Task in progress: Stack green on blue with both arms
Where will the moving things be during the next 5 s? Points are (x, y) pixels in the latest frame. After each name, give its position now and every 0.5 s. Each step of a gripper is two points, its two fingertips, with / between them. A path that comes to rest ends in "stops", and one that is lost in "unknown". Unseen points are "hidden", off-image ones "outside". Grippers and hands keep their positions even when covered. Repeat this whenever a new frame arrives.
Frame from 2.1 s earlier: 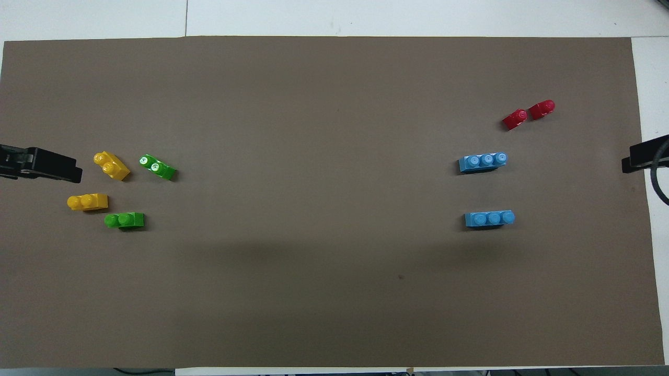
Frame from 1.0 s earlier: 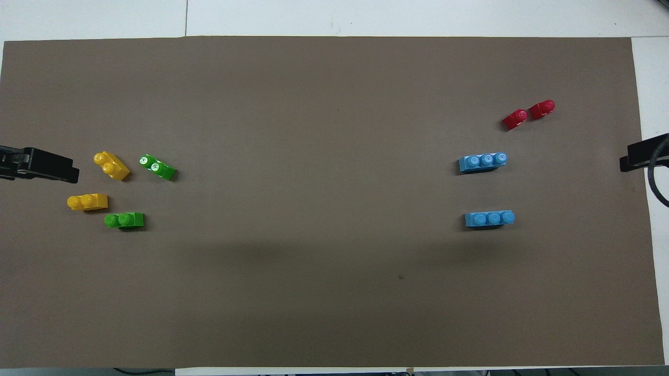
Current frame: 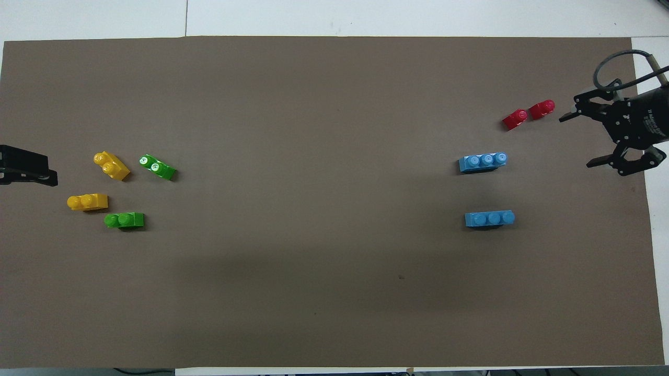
blue toy brick: (482, 163) (482, 163) (482, 163) (482, 163) (482, 163) (483, 162) (483, 160) (470, 139) (397, 133) (342, 150) (325, 158)
robot's left gripper: (50, 178)/outside (74, 162)/(32, 199) (101, 165)/(70, 203) (131, 153)/(110, 189) (141, 145)/(124, 179) (151, 148)/(135, 181) (155, 146)/(139, 179) (155, 146)/(139, 179) (156, 146)/(142, 176) (152, 151)/(147, 163) (152, 149)/(146, 161)
robot's right gripper: (589, 161)/(563, 119) (546, 159)/(532, 118) (521, 166)/(511, 128) (508, 170)/(497, 134) (501, 172)/(489, 138) (495, 171)/(486, 143) (495, 164)/(491, 151) (485, 143)/(482, 129) (408, 140)/(406, 125) (354, 159)/(355, 144) (337, 168)/(339, 154)

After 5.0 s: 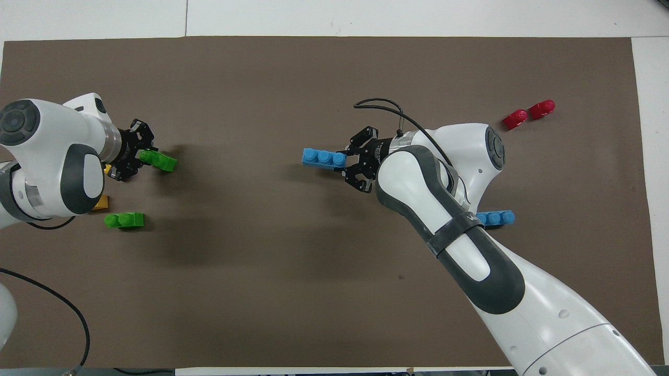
green toy brick: (157, 160) (176, 154) (224, 158) (264, 172) (288, 184) (290, 184) (294, 185) (299, 188) stops
blue toy brick: (324, 159) (315, 173) (312, 181) (310, 187) stops
robot's left gripper: (151, 148)/(145, 160) (159, 140)/(153, 153) (223, 150)/(219, 164) (257, 165)/(256, 181) (278, 180)/(278, 195) (278, 177)/(279, 191) (281, 178)/(282, 192) (288, 182)/(289, 195) (285, 179)/(285, 196) (259, 153)/(254, 192) (210, 136)/(197, 178)
robot's right gripper: (337, 169)/(339, 155) (327, 183)/(328, 169) (325, 189)/(325, 175) (323, 194)/(322, 181) (322, 196)/(321, 182) (322, 196)/(322, 182) (322, 196)/(322, 182) (322, 196)/(322, 182) (322, 195)/(322, 182) (323, 195)/(322, 181) (336, 183)/(336, 147)

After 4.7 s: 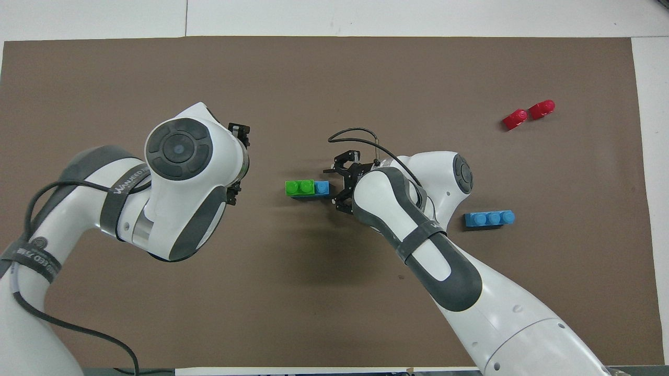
robot's left gripper: (240, 144)/(233, 185) (190, 135)/(172, 175) (108, 151)/(69, 184) (67, 169)/(12, 182) (66, 178)/(10, 188) (63, 178)/(9, 190) (60, 179)/(4, 188) (58, 179)/(3, 187) (54, 177)/outside (45, 166)/outside (47, 165)/outside
robot's right gripper: (327, 195)/(326, 172) (354, 171)/(353, 131) (451, 161)/(431, 125) (543, 149)/(505, 129) (596, 152)/(546, 146) (627, 161)/(570, 163) (639, 170)/(583, 172) (646, 161)/(589, 164) stops

